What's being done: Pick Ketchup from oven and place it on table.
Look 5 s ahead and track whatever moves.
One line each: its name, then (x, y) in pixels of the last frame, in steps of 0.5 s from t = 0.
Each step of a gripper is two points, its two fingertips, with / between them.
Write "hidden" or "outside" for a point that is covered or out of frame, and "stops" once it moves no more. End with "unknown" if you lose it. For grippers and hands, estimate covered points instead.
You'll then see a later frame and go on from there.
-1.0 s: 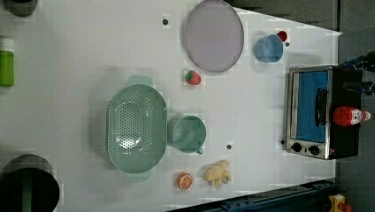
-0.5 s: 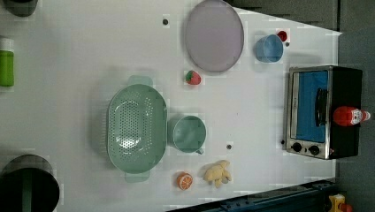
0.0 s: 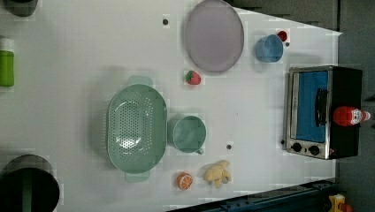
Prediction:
red ketchup bottle: (350, 116) (350, 116) (350, 116) (354, 111) (369, 100) (337, 69) (260, 100) (265, 105) (251, 105) stops
robot gripper: outside outside (353, 102)/(355, 127) (352, 102)/(354, 122) outside (326, 57)/(342, 79) (244, 94)/(265, 109) (252, 98)/(269, 114) (240, 99)/(255, 117) (278, 73)/(289, 97) (341, 73)/(350, 98)

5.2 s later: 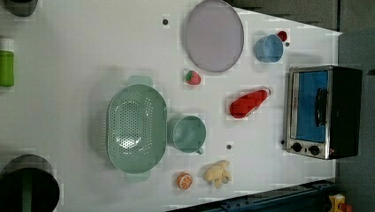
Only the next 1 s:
robot gripper: (367, 74)/(373, 100) (359, 79)/(370, 106) (352, 85)/(365, 112)

